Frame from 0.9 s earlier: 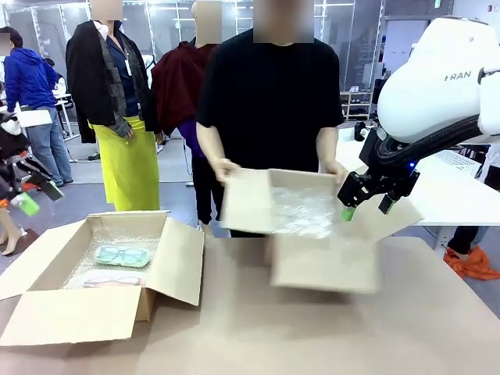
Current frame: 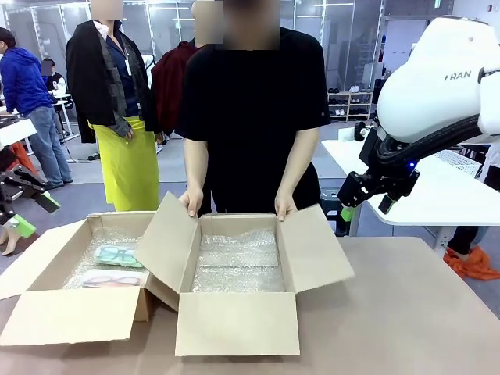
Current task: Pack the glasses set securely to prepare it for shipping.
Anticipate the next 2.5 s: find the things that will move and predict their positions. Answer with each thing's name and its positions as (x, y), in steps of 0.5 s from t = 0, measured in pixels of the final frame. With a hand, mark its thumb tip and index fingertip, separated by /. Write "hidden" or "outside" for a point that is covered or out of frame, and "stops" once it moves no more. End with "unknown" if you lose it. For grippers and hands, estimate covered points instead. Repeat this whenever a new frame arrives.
human hand on the left: (192, 215)/(183, 209) (194, 217)/(185, 212) (198, 215)/(194, 216) (241, 213)/(235, 216) (283, 211)/(276, 216) (309, 210)/(301, 216)
human hand on the right: (281, 220)/(294, 216) (288, 218)/(298, 218) (300, 209)/(303, 215) outside outside outside

